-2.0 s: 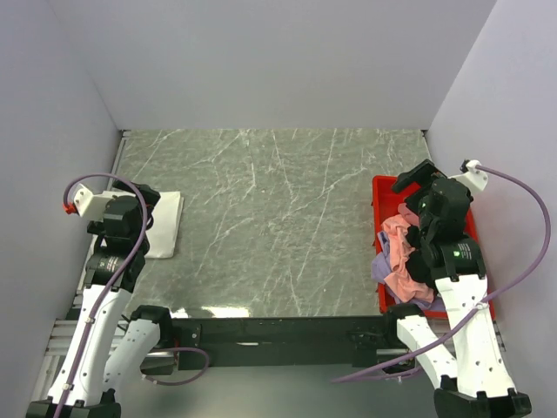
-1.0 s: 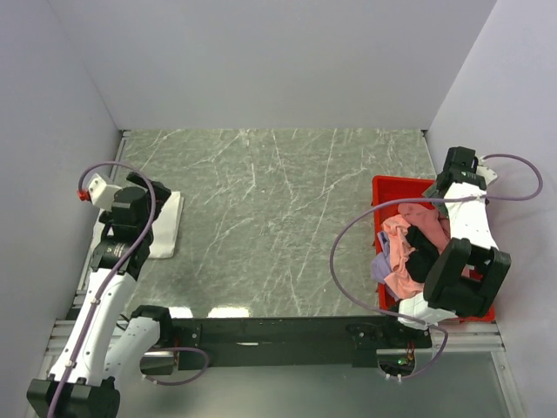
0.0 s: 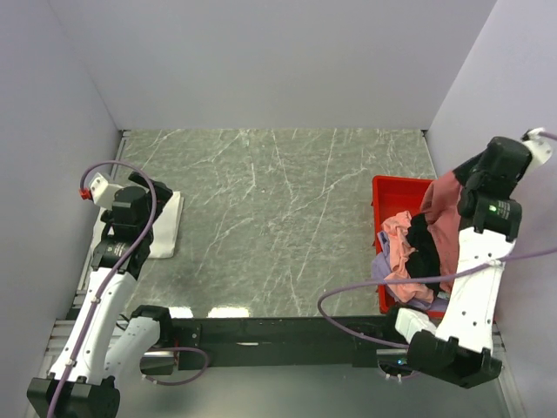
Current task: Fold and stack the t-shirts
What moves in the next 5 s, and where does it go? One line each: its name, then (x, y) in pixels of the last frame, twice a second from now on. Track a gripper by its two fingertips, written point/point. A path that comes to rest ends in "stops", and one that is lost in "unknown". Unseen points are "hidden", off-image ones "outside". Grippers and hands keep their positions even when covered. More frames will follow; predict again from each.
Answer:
coral red t-shirt: (445, 226) (426, 167) (331, 160) (277, 178) (278, 199) (282, 204) (283, 204) (287, 200) (294, 176) (277, 230) (275, 221)
robot's left gripper: (142, 209)/(161, 184) (144, 208)/(162, 183) (144, 210)/(162, 185) (150, 217)/(168, 192) (191, 216)/(210, 197) (218, 209)/(235, 196) (240, 202)/(242, 200) (231, 172)/(231, 172) (180, 143)/(180, 143) (150, 131)/(150, 131) (180, 203)/(205, 186)
robot's right gripper: (469, 166)/(469, 166) (449, 69)/(449, 69) (346, 56)/(346, 56) (281, 95)/(281, 95) (313, 155)/(313, 155) (316, 164)/(316, 164) (314, 167)/(314, 167) (317, 158)/(317, 158) (359, 139)/(359, 139) (377, 135)/(377, 135) (300, 165)/(323, 167)

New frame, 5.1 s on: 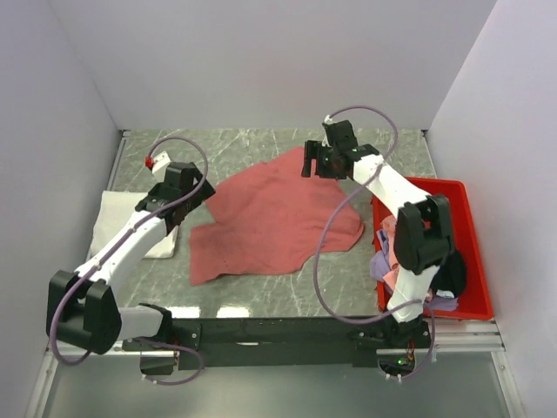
coral red t-shirt: (275, 219) (273, 219) (273, 219) (273, 219) (273, 218) (272, 216) (272, 216) (272, 216) (270, 199) (282, 175) (278, 155)
robot's left gripper: (182, 206)/(207, 188) (208, 235)/(232, 221) (224, 272)/(250, 260) (229, 275)/(251, 264) (237, 264)/(237, 264) (216, 260)/(216, 260) (216, 261)/(216, 261) (216, 261)/(216, 261) (211, 211)/(211, 211) (166, 137)/(166, 137) (161, 80)/(161, 80)
robot's right gripper: (302, 174)/(325, 176) (308, 200)/(333, 202) (318, 209)/(343, 213) (323, 218)/(348, 223) (324, 220)/(350, 225) (325, 236)/(349, 240) (326, 252)/(344, 255) (332, 250)/(332, 250) (334, 194)/(334, 194) (389, 119)/(389, 119) (411, 80)/(411, 80)

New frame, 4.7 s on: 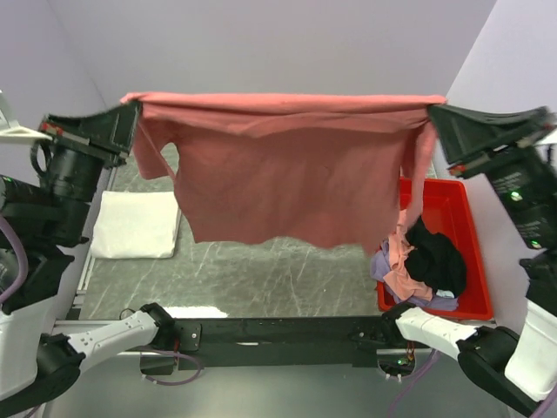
coral red t-shirt: (288, 165) (269, 146) (257, 132) (259, 150) (265, 207) (265, 208) (265, 208) (269, 208) (274, 207) (279, 208) (281, 208)
robot's left gripper: (139, 98)/(139, 98) (164, 59)/(164, 59) (144, 15)/(144, 15) (192, 183)/(192, 183) (194, 257)/(219, 241) (203, 217)/(230, 203) (208, 212)/(233, 201) (224, 223)/(248, 211) (287, 251)/(311, 243) (266, 226)/(291, 218) (213, 227)/(236, 211)
robot's right gripper: (426, 96)/(426, 96) (368, 56)/(368, 56) (354, 29)/(354, 29) (337, 170)/(337, 170) (329, 238)/(346, 239) (317, 229)/(339, 231) (313, 243)/(335, 247) (309, 211)/(329, 217) (297, 172)/(316, 176) (311, 157)/(333, 159) (291, 239)/(315, 236)

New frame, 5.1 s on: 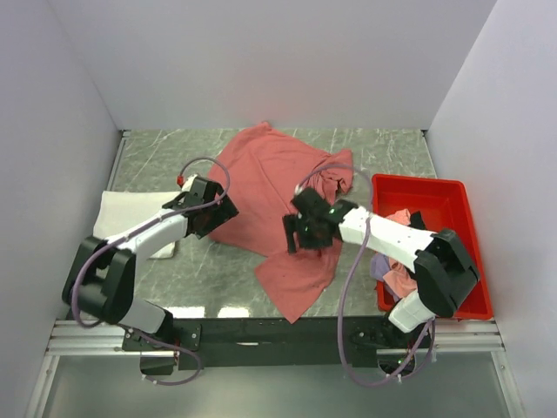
robot's left gripper: (212, 229)/(235, 214) (218, 233)/(241, 218) (210, 254)/(234, 237) (198, 255)/(210, 246) (208, 240)/(208, 239) (214, 219)/(215, 218) (221, 203)/(240, 196) (200, 218)/(220, 206) (211, 215)/(219, 210) (213, 213)/(220, 208) (215, 207)/(222, 203)
robot's right gripper: (289, 252)/(312, 248) (288, 272)/(311, 268) (317, 266)/(339, 266) (305, 257)/(327, 253) (306, 257)/(329, 253) stops

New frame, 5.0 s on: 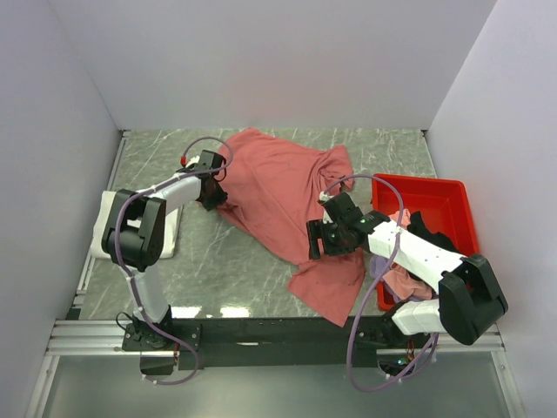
coral red t-shirt: (289, 210) (289, 210) (289, 210) (289, 210) (289, 212) (282, 215) (278, 218) (275, 219) (275, 219) (275, 219) (278, 201)
robot's left gripper: (215, 207)/(222, 203) (210, 205)/(220, 199) (211, 208)/(218, 204) (214, 205)/(217, 202) (210, 207)/(210, 207) (195, 242)/(196, 242) (187, 262)/(187, 262) (178, 260)/(178, 260) (179, 257)/(179, 257) (180, 258)/(180, 258) (183, 222)/(183, 222)
robot's right gripper: (310, 257)/(332, 253) (310, 257)/(332, 253) (310, 257)/(332, 253) (311, 257)/(333, 253) (312, 260)/(334, 256) (314, 267)/(336, 264) (314, 270)/(337, 267) (311, 281)/(334, 276) (323, 325)/(345, 320) (337, 326)/(337, 326) (332, 232)/(332, 232)

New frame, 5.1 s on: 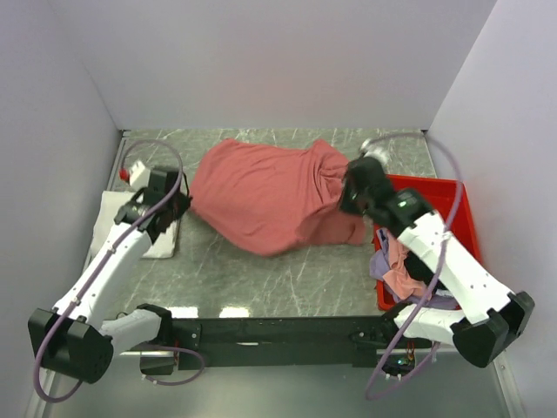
coral red t-shirt: (278, 197) (290, 175) (286, 204) (286, 237) (283, 250) (270, 240) (270, 234) (270, 236) (270, 243) (268, 247) (268, 249)
robot's left gripper: (184, 202)/(184, 202) (152, 110)/(152, 110) (49, 77)/(49, 77) (43, 94)/(43, 94) (162, 124)/(162, 124) (186, 153)/(186, 153) (185, 152)/(185, 152) (182, 162)/(182, 162) (178, 178)/(178, 178) (173, 186)/(173, 186) (171, 193)/(171, 193)
robot's right gripper: (342, 202)/(342, 202) (408, 107)/(408, 107) (519, 103)/(519, 103) (551, 119)/(551, 119) (385, 85)/(385, 85) (329, 129)/(329, 129) (328, 137)/(328, 137) (338, 146)/(338, 146) (349, 174)/(349, 174) (351, 191)/(351, 191) (350, 218)/(350, 218)

